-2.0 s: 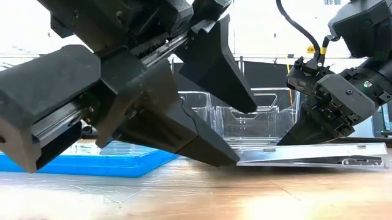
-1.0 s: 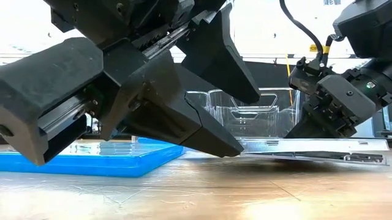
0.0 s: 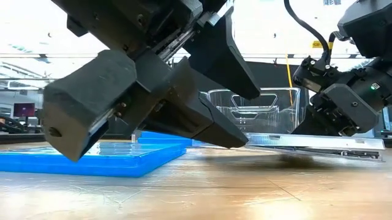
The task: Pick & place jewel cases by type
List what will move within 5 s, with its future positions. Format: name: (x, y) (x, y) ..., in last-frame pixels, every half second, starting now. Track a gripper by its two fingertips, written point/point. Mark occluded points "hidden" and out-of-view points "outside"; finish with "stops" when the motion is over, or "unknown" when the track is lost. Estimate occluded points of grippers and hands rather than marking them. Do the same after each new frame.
clear jewel case with black tray: (295, 145) (295, 145) (294, 142) (294, 140) (294, 141) (294, 142) (293, 143) (289, 149) (287, 156) stops
left gripper: (245, 142)/(257, 95) (246, 141)/(257, 95) (248, 135)/(258, 89) (248, 132)/(259, 85) (245, 134)/(259, 85) (246, 134)/(260, 86) (250, 134)/(263, 87) (252, 133)/(264, 87) (249, 137)/(262, 92) (245, 154)/(259, 110) (252, 169)/(264, 128)
right gripper: (288, 138)/(291, 139) (290, 137)/(293, 139) (293, 136)/(296, 137) (295, 135)/(298, 136) (295, 135)/(298, 136) (294, 135)/(297, 136) (293, 135)/(296, 136) (290, 138)/(293, 139) (288, 144)/(291, 145) stops

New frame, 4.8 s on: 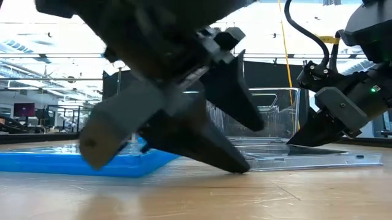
clear jewel case with black tray: (287, 156) (291, 156) (293, 156) (293, 156) (290, 156) (287, 155) (284, 154) (283, 150) (282, 150) (289, 153) (290, 153)
blue plastic disc case: (89, 156) (89, 156) (89, 156) (89, 156) (89, 156) (89, 156) (89, 155) (89, 155) (89, 155) (97, 153) (99, 153)
left gripper: (247, 169)/(261, 127) (258, 169)/(268, 129) (262, 169)/(270, 130) (265, 169)/(272, 130) (263, 169)/(272, 129) (253, 165)/(263, 123) (237, 158)/(247, 115) (231, 151)/(242, 107) (231, 149)/(241, 105) (232, 141)/(240, 100) (236, 141)/(243, 101)
right gripper: (287, 144)/(290, 145) (287, 143)/(290, 145) (290, 142)/(293, 144) (286, 137)/(289, 140) (281, 141)/(284, 144) (278, 143)/(281, 146) (278, 143)/(282, 146) (280, 142)/(283, 144) (281, 142)/(284, 144) (282, 134)/(286, 138) (290, 138)/(293, 142)

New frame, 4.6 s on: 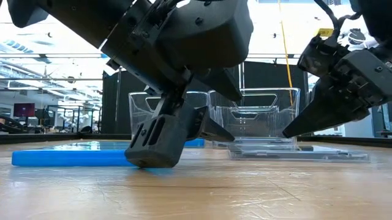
clear jewel case with black tray: (290, 153) (290, 153) (291, 154) (296, 156) (300, 159) (301, 159) (301, 160) (305, 159) (312, 155) (318, 152) (328, 160)
left gripper: (233, 139)/(239, 98) (237, 142)/(244, 102) (234, 148)/(243, 107) (218, 157)/(235, 116) (202, 166)/(226, 125) (199, 169)/(224, 130) (205, 168)/(226, 130) (214, 162)/(231, 123) (227, 152)/(240, 111) (239, 142)/(248, 100) (244, 136)/(251, 96)
right gripper: (283, 133)/(286, 136) (292, 140)/(295, 143) (299, 145)/(302, 148) (305, 146)/(308, 148) (311, 147)/(314, 149) (311, 146)/(314, 148) (306, 147)/(310, 149) (305, 147)/(309, 148) (306, 145)/(310, 146) stops

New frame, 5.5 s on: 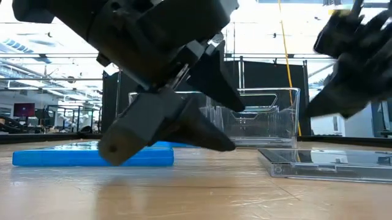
clear jewel case with black tray: (340, 163) (340, 163) (335, 163) (328, 162) (330, 162) (328, 158) (322, 152) (322, 158) (317, 158) (315, 150) (318, 130)
left gripper: (233, 147)/(243, 109) (231, 163)/(247, 123) (240, 162)/(254, 128) (246, 161)/(259, 129) (250, 159)/(262, 123) (254, 153)/(266, 113) (256, 143)/(268, 102) (251, 148)/(265, 105) (247, 147)/(261, 105) (243, 150)/(258, 106) (234, 113)/(249, 85)
right gripper: (304, 112)/(307, 116) (369, 103)/(372, 105) outside outside outside outside outside (382, 114)/(391, 121) (381, 114)/(390, 121) (363, 137)/(369, 101) outside

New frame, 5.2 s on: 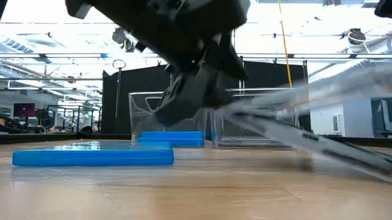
clear jewel case with black tray: (318, 122) (341, 125) (351, 126) (351, 125) (347, 124) (347, 124) (349, 124) (350, 124) (362, 130) (363, 140) (362, 133)
left gripper: (230, 99)/(245, 77) (260, 92)/(262, 64) (274, 82)/(271, 53) (285, 69)/(278, 45) (298, 66)/(290, 43) (304, 65)/(297, 44) (308, 64)/(303, 46) (312, 64)/(309, 47) (311, 71)/(312, 54) (308, 76)/(307, 62) (286, 102)/(296, 91)
right gripper: outside (345, 79)/(351, 84) (355, 49)/(360, 54) (336, 41)/(340, 48) (336, 68)/(349, 40) (340, 74)/(353, 36) (343, 72)/(354, 33) (345, 71)/(355, 30) (358, 66)/(354, 33) (372, 102)/(364, 74) (361, 127)/(369, 100)

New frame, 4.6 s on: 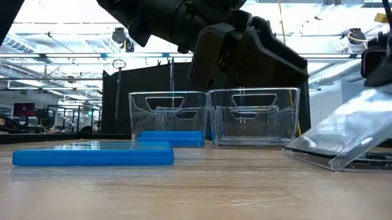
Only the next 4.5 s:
clear jewel case with black tray: (363, 142) (361, 130) (361, 121) (345, 110) (315, 105) (308, 105) (307, 107) (307, 105) (307, 102) (307, 98)
left gripper: (307, 77)/(306, 64) (281, 108)/(293, 98) (268, 94)/(284, 81) (259, 86)/(278, 66) (264, 73)/(290, 51) (261, 79)/(284, 61) (261, 80)/(273, 73) (262, 80)/(271, 76) stops
right gripper: (375, 111)/(366, 84) (358, 131)/(370, 104) (345, 118)/(352, 106) (345, 114)/(359, 82) (351, 94)/(354, 75) (349, 89)/(348, 71) (347, 110)/(349, 97) (343, 108)/(346, 99) (340, 100)/(343, 93) (336, 91)/(339, 87)

